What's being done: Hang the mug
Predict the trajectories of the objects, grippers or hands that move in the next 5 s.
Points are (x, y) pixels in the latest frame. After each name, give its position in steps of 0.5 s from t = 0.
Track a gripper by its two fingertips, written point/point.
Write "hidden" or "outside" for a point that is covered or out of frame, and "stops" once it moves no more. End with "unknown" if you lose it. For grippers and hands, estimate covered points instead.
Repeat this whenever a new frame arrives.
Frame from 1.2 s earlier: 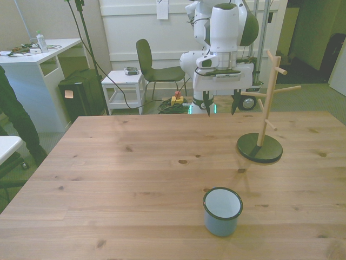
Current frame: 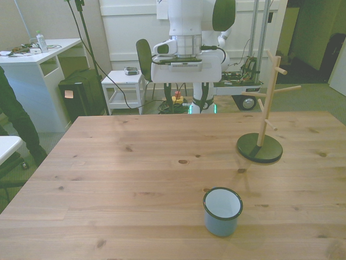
gripper: (174, 112)/(199, 112) (159, 118)/(187, 118) (141, 135)/(172, 136) (161, 159)/(194, 158) (162, 178)/(197, 176) (175, 194)/(209, 192) (181, 207)/(214, 204) (187, 211)/(220, 208) (193, 212)/(218, 209) (200, 211)/(210, 210) (206, 210)/(207, 210)

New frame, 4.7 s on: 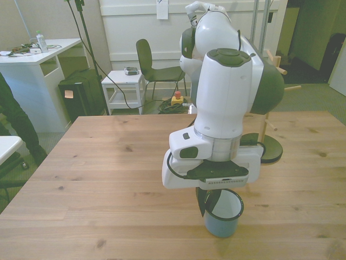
blue enamel mug: (223, 212) (221, 213) (223, 201) (233, 159) (250, 131) (247, 116) (247, 100) (256, 100) (265, 100) (264, 101) (251, 102)
gripper: (201, 211)/(209, 211) (207, 204)/(208, 204) (211, 189)/(212, 188) (222, 145)/(223, 145) (242, 119)/(242, 119) (234, 108)/(234, 108) (234, 90)/(235, 90) (243, 88)/(244, 88) (255, 91)/(256, 90) (254, 92)/(254, 92) (248, 91)/(248, 91)

